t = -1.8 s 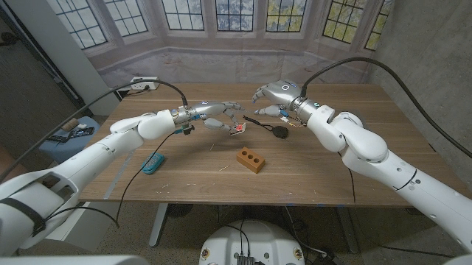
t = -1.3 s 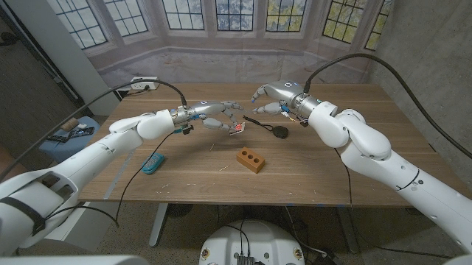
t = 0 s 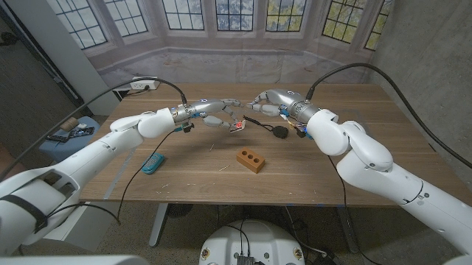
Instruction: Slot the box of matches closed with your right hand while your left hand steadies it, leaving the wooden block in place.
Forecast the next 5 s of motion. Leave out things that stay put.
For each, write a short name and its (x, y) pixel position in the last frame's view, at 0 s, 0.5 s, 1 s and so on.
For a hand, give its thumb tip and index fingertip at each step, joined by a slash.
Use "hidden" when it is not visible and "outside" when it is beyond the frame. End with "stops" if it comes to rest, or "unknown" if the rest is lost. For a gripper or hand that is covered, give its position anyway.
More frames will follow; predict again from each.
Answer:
right robot hand: (247, 106)/(251, 104) (245, 107)/(250, 106) (244, 109)/(248, 108) (244, 111)/(248, 109) (243, 114)/(248, 110) (242, 116)/(247, 112) (242, 118)/(247, 114) stops

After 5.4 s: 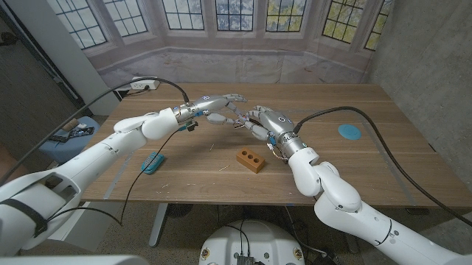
red and white matchbox: (241, 122) (240, 124) (237, 124) (234, 122) (232, 122) (230, 122) (227, 123) (224, 123) (221, 123) (218, 124) (216, 125)
left robot hand: (235, 122)/(241, 117) (233, 124)/(240, 119) (230, 124)/(237, 119) (228, 123)/(233, 118) (226, 122)/(231, 117) (224, 123)/(229, 117) (221, 123)/(226, 118) (218, 124)/(222, 118) (215, 124)/(219, 119) (213, 124)/(216, 119) (211, 125)/(214, 120)
right robot hand: (241, 120)/(246, 115) (242, 116)/(247, 112) (246, 110)/(249, 107) (250, 102)/(253, 101) (254, 95)/(257, 95) (259, 92)/(261, 92) (263, 90)/(265, 90) (267, 90)/(268, 89) (269, 90)/(269, 89) stops

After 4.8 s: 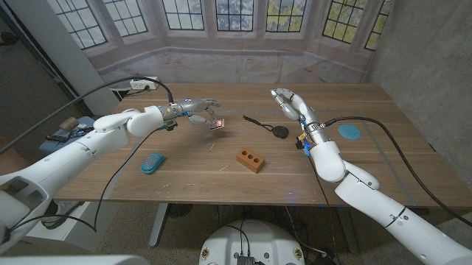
red and white matchbox: (217, 124) (215, 125) (214, 126) (212, 128) (209, 130) (208, 130) stops
left robot hand: (212, 124)/(215, 119) (210, 125)/(213, 120) (208, 125)/(212, 121) (206, 127)/(210, 123) (203, 129)/(207, 124) (202, 129)/(205, 124) (201, 130)/(204, 125) (200, 130)/(202, 126) (200, 131)/(202, 126) (201, 131)/(203, 125) (201, 126)/(201, 120)
right robot hand: (271, 91)/(271, 91) (270, 92)/(270, 91) (269, 92)/(268, 91) (267, 94)/(266, 93) (267, 95)/(266, 94) (268, 96)/(266, 96) (267, 96)/(265, 96) (265, 96)/(263, 96) stops

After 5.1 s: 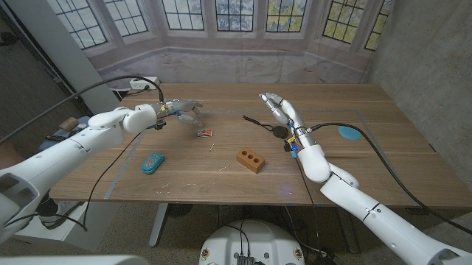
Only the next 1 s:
left robot hand: (201, 125)/(201, 119) (198, 117)/(199, 113) (194, 115)/(196, 112)

